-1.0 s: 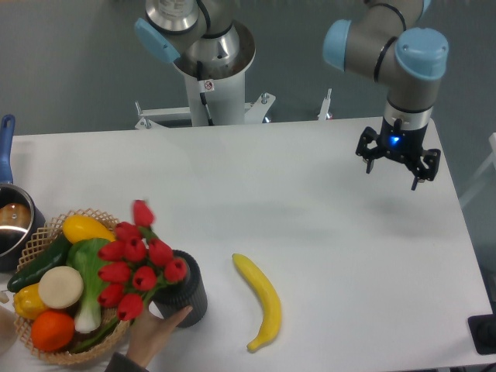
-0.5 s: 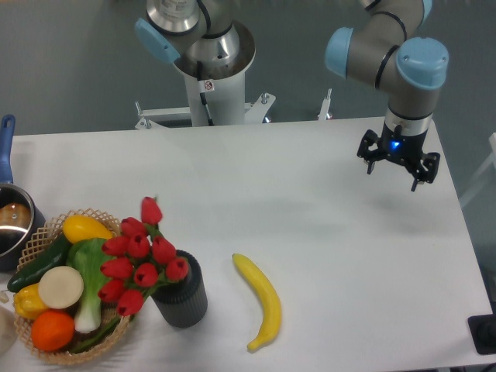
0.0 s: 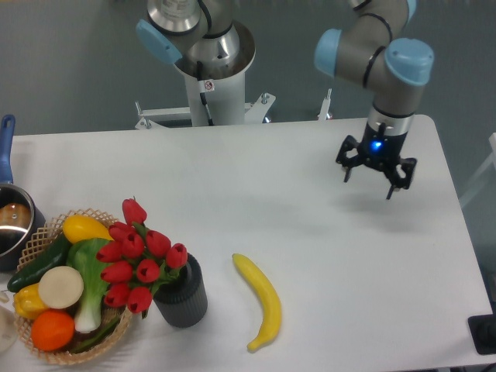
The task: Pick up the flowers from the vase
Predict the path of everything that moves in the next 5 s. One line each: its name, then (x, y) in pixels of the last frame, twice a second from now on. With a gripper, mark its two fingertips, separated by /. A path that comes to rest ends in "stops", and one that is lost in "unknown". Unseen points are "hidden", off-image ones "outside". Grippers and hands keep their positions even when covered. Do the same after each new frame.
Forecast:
red tulip bouquet: (142, 262) (142, 262) (142, 262) (142, 262) (141, 262) (137, 262) (148, 265) (149, 253) (157, 222) (198, 196) (295, 190)
gripper: (389, 193)/(350, 178) (349, 213)/(310, 194) (265, 224)/(228, 195) (204, 250)/(175, 213) (187, 282)/(161, 241) (155, 275)/(143, 254) (164, 266)/(164, 266) (159, 256)/(159, 256) (163, 228)/(163, 228) (177, 206)/(177, 206) (289, 200)/(289, 200)

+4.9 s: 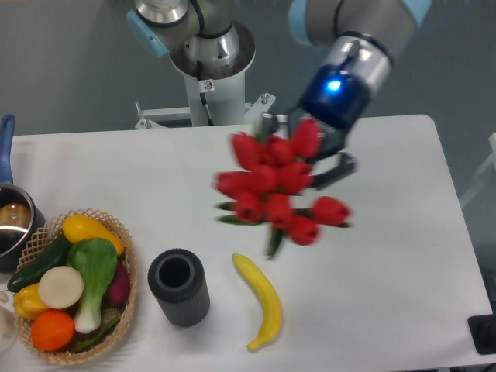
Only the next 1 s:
red tulip bouquet: (279, 188) (422, 206) (439, 226)
gripper: (266, 197)/(266, 197) (410, 211)/(410, 211) (436, 213)/(436, 213)

